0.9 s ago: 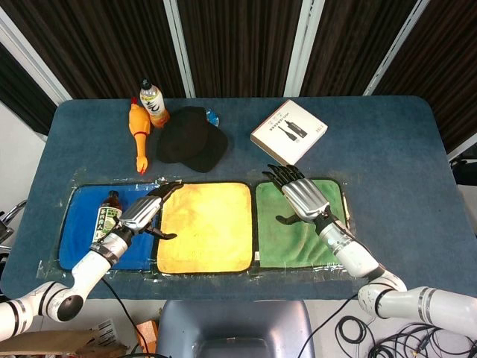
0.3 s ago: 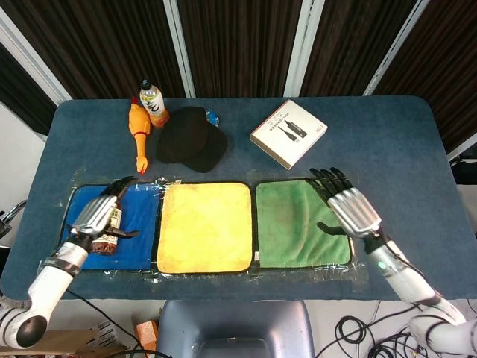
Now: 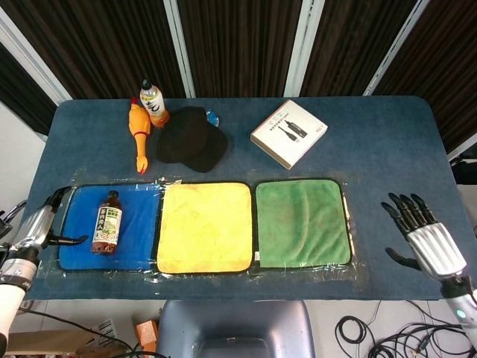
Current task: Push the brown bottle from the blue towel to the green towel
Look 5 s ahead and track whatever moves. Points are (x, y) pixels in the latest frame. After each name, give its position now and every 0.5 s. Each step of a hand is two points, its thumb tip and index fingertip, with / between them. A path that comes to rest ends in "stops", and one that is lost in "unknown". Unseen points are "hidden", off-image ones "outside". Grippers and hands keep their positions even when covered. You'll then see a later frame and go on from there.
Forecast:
brown tea bottle: (108, 224) (108, 224) (108, 224) (111, 224) (115, 225) (132, 226) (149, 227) (172, 227) (185, 227) (199, 227) (216, 226)
left robot hand: (88, 237)/(72, 187) (98, 236)/(79, 205) (105, 233)/(88, 210) (108, 229)/(90, 208) (113, 233)/(96, 211) (126, 239)/(112, 215) (141, 244)/(129, 219) (159, 247)/(150, 222) (174, 247)/(166, 221) (189, 243)/(182, 218) (207, 244)/(199, 219)
right robot hand: (386, 249)/(382, 203) (399, 274)/(394, 229) (401, 277)/(396, 232) (403, 279)/(397, 234) (405, 279)/(399, 234) (405, 278)/(400, 233) (405, 278)/(399, 233) (404, 279)/(399, 234) (404, 280)/(399, 234) (406, 279)/(401, 234) (407, 280)/(402, 235)

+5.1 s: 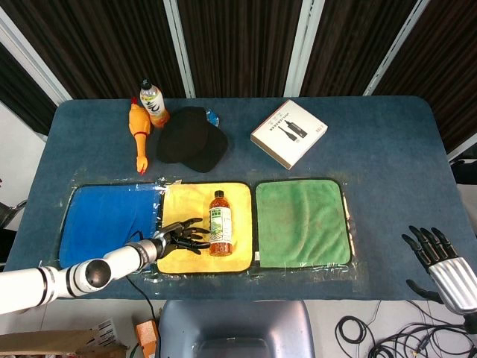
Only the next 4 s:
brown tea bottle: (220, 225) (230, 225) (245, 223) (258, 222) (272, 220) (288, 219) (300, 218) (294, 219) (294, 219)
left robot hand: (210, 245)/(203, 219) (219, 239)/(211, 215) (234, 240)/(227, 216) (247, 237)/(240, 214) (262, 236)/(254, 213) (279, 239)/(272, 216) (291, 240)/(283, 213) (244, 233)/(245, 180) (94, 279)/(88, 228)
right robot hand: (407, 280)/(402, 235) (409, 280)/(405, 235) (410, 283)/(406, 236) (411, 283)/(408, 236) (413, 281)/(411, 234) (416, 280)/(414, 233) (418, 280)/(417, 233) (416, 281)/(414, 233) (399, 279)/(396, 231)

